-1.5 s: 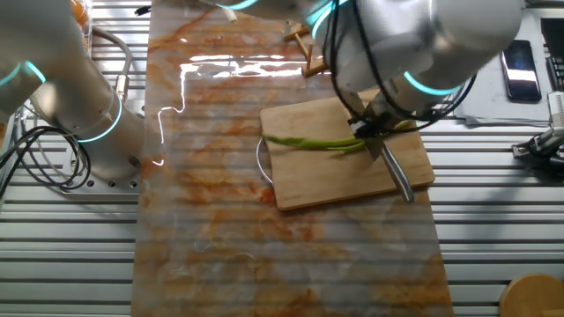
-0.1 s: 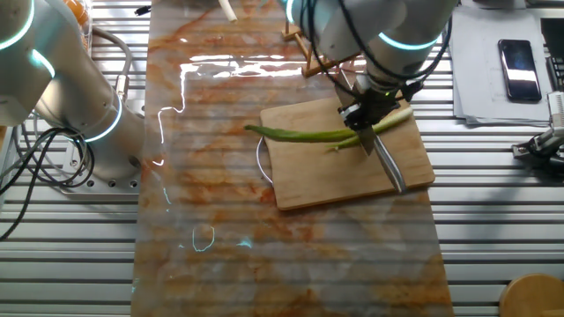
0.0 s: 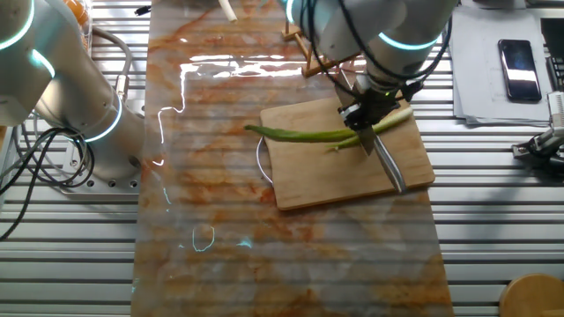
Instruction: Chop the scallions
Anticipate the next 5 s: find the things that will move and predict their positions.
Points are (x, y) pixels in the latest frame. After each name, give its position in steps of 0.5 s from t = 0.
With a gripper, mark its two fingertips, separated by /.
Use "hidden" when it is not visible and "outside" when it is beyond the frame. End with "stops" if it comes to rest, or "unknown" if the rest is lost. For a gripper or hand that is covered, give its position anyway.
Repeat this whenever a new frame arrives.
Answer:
steel kitchen knife: (367, 135) (367, 137) (367, 139) (367, 139) (364, 134) (364, 140) (364, 144) (363, 140) (360, 129) (355, 119) (352, 117)
gripper: (360, 134)/(360, 134) (362, 145)/(362, 145) (359, 149)/(359, 149) (360, 134)/(360, 134) (357, 130)/(358, 130) (356, 139)/(356, 139) (356, 144)/(356, 144) (356, 141)/(356, 141) (354, 127)/(354, 127) (349, 116)/(349, 116) (344, 109)/(345, 109)

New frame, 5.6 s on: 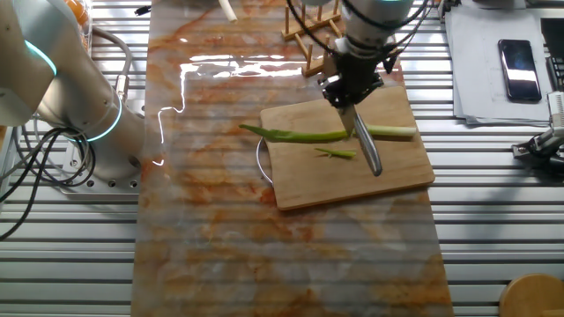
steel kitchen knife: (349, 115) (351, 116) (353, 117) (358, 118) (364, 118) (362, 122) (361, 128) (361, 136) (362, 144) (358, 145) (355, 144)
gripper: (343, 113)/(343, 113) (348, 114)/(348, 114) (349, 115)/(349, 115) (355, 116)/(355, 116) (357, 118)/(357, 118) (356, 121)/(356, 121) (357, 126)/(357, 126) (359, 136)/(359, 136) (359, 142)/(360, 141) (353, 139)/(354, 139) (352, 140)/(353, 140)

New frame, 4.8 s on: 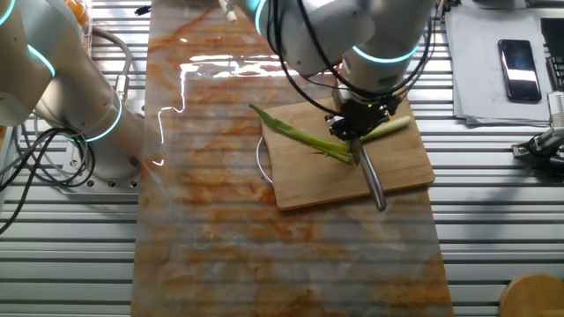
steel kitchen knife: (355, 145) (356, 142) (358, 135) (359, 129) (357, 127) (356, 126) (357, 131) (359, 141) (360, 145) (361, 142) (360, 133)
gripper: (351, 142)/(351, 142) (352, 139)/(352, 139) (352, 132)/(353, 132) (353, 126)/(353, 126) (352, 120)/(352, 120) (352, 123)/(353, 123) (353, 129)/(354, 129) (355, 141)/(355, 141) (356, 147)/(357, 147) (357, 140)/(357, 140) (355, 130)/(356, 130)

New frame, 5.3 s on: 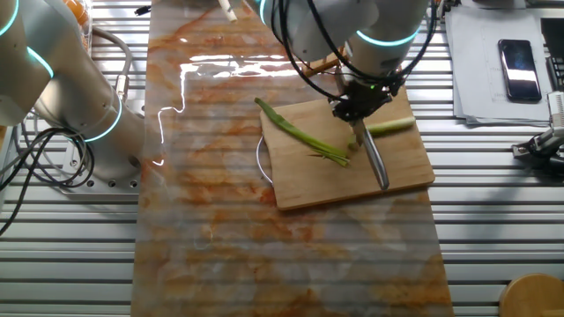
steel kitchen knife: (359, 127) (358, 126) (357, 124) (355, 124) (348, 125) (341, 126) (339, 112) (338, 99) (349, 80) (361, 54) (361, 37)
gripper: (353, 122)/(353, 122) (353, 117)/(353, 116) (353, 116)/(354, 116) (352, 119)/(352, 119) (343, 120)/(344, 120) (335, 120)/(336, 120) (334, 114)/(334, 114) (333, 92)/(334, 92) (343, 76)/(343, 76) (353, 42)/(354, 42) (349, 22)/(350, 22)

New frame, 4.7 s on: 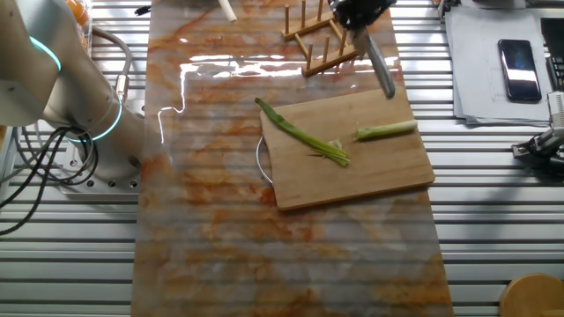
steel kitchen knife: (363, 43) (360, 33) (357, 25) (356, 30) (355, 32) (354, 30) (352, 24) (346, 24) (337, 28) (339, 33) (335, 37)
gripper: (352, 34)/(353, 34) (348, 19)/(349, 19) (347, 19)/(348, 19) (346, 29)/(346, 29) (346, 29)/(346, 29) (345, 29)/(346, 29) (341, 22)/(342, 22) (335, 21)/(335, 21) (329, 27)/(330, 27) (332, 33)/(332, 32) (328, 37)/(328, 37)

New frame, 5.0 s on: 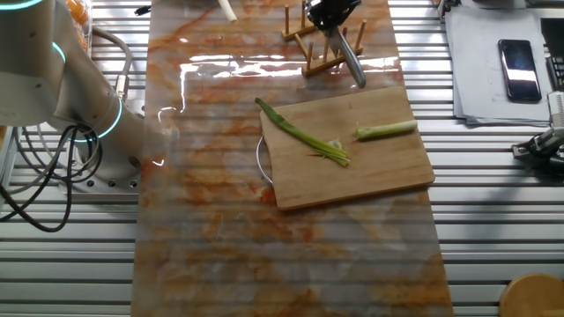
gripper: (328, 37)/(328, 37) (329, 39)/(329, 39) (325, 40)/(332, 38) (329, 31)/(336, 29) (336, 12)/(344, 10) (342, 17)/(342, 17) (346, 37)/(346, 37) (349, 58)/(349, 58) (346, 73)/(346, 73) (342, 88)/(342, 88) (346, 84)/(346, 84)

